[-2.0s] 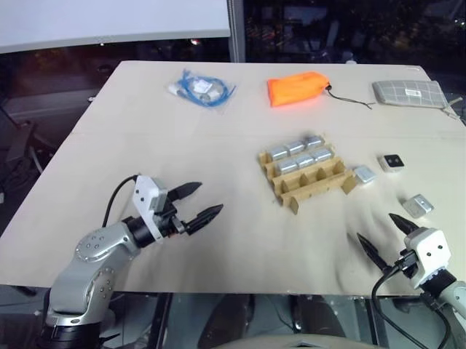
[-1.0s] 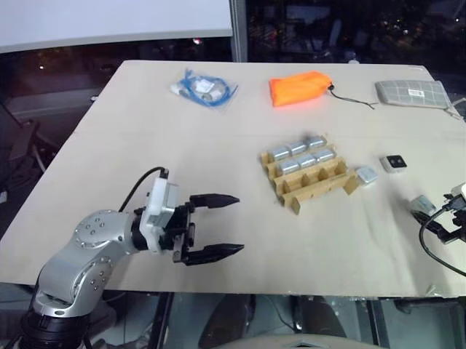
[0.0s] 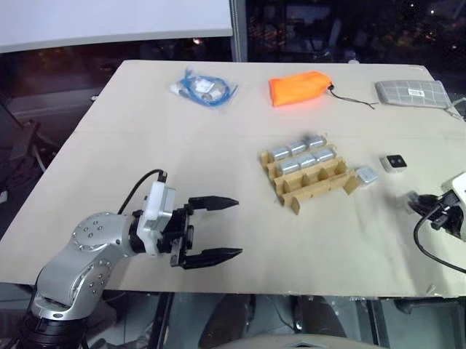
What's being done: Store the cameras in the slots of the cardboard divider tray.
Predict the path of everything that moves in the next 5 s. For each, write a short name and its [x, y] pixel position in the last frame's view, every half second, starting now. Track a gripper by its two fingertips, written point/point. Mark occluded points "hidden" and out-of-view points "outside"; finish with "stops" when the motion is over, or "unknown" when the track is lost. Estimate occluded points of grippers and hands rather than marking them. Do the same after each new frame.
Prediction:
small silver camera: [408, 201] [330, 172] [299, 178] [295, 181] [297, 182] [298, 183] [298, 183] [298, 183] [298, 183] hidden [296, 183]
small silver camera: [367, 175] hidden hidden hidden hidden [367, 174] [367, 174] [366, 174] [369, 164] [295, 172] [286, 171]
left gripper: [240, 203]/[243, 250] [233, 201]/[240, 246] [233, 201]/[244, 246] [235, 198]/[248, 242] [237, 195]/[251, 238] [242, 190]/[255, 233] [240, 193]/[252, 234] [238, 193]/[252, 235] [233, 156]/[253, 177] [265, 156]/[280, 159] [274, 159]/[286, 161]
right gripper: [408, 203]/[417, 195] [333, 179]/[335, 165] [304, 184]/[301, 170] [316, 182]/[318, 167] [342, 176]/[354, 159] [366, 176]/[385, 157] [362, 179]/[382, 162] [360, 186]/[378, 167] [363, 174]/[379, 157] [291, 185]/[299, 159] [282, 185]/[291, 158]

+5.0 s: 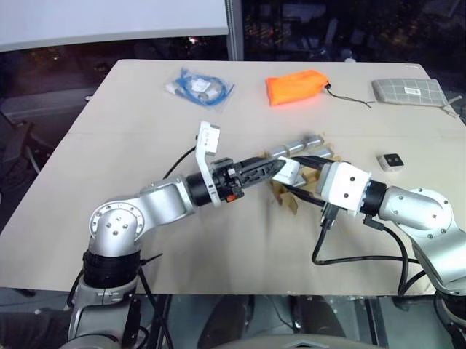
small silver camera: [286, 171] [290, 168] [306, 169] [320, 169] [316, 169] [318, 169] [319, 177] [319, 177] [317, 177] stops
left gripper: [274, 159]/[286, 161] [279, 161]/[288, 164] [301, 161]/[308, 166] [320, 161]/[324, 169] [316, 161]/[320, 169] [311, 159]/[319, 174] [307, 145]/[328, 174] [278, 156]/[294, 185] [244, 169]/[258, 199] [240, 175]/[254, 207] [242, 177]/[256, 211]
right gripper: [282, 185]/[291, 158] [280, 187]/[294, 150] [324, 202]/[350, 170] [360, 215]/[397, 188] [363, 212]/[401, 185] [360, 212]/[398, 185] [354, 206]/[391, 177] [339, 199]/[367, 169] [323, 193]/[339, 160] [318, 187]/[332, 155] [316, 183]/[328, 149]

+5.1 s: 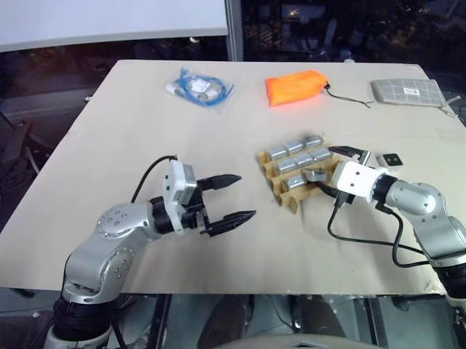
small silver camera with black face: [390, 161] [390, 161] [390, 161] hidden hidden [391, 163] [389, 161] [354, 159] [304, 157] [289, 155] [288, 155]
left gripper: [242, 177]/[256, 212] [242, 176]/[257, 211] [245, 176]/[262, 210] [241, 183]/[258, 216] [226, 191]/[242, 226] [226, 190]/[241, 226] [234, 183]/[251, 219] [248, 169]/[264, 191] [266, 151]/[280, 154] [276, 151]/[285, 155] [274, 151]/[282, 154]
right gripper: [315, 182]/[327, 148] [308, 176]/[315, 163] [314, 173]/[315, 160] [317, 179]/[316, 165] [323, 175]/[324, 157] [355, 153]/[370, 126] [377, 161]/[384, 154] [343, 166]/[350, 149] [293, 169]/[302, 142] [276, 167]/[287, 139] [276, 167]/[288, 141]

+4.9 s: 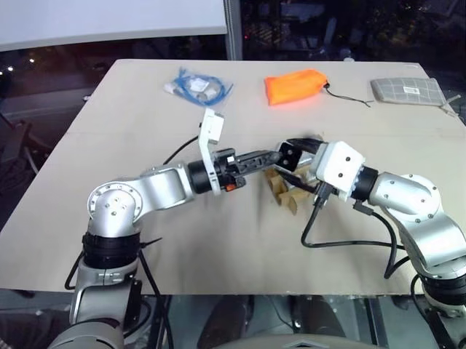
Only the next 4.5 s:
small silver camera with black face: [288, 156] [287, 152] [287, 148] [287, 146] [285, 145] [328, 149] [328, 162] [336, 171] stops
left gripper: [275, 152]/[282, 155] [274, 147]/[281, 152] [273, 142]/[279, 148] [271, 142]/[280, 152] [268, 142]/[282, 159] [234, 177]/[250, 208] [226, 188]/[244, 220] [228, 187]/[245, 221] [228, 187]/[246, 220] [229, 185]/[248, 217]
right gripper: [275, 169]/[286, 140] [283, 161]/[294, 142] [292, 153]/[301, 144] [292, 150]/[303, 144] [292, 149]/[302, 144] [331, 155]/[339, 144] [336, 167]/[337, 155] [344, 174]/[344, 162] [348, 180]/[343, 161] [352, 186]/[359, 151]

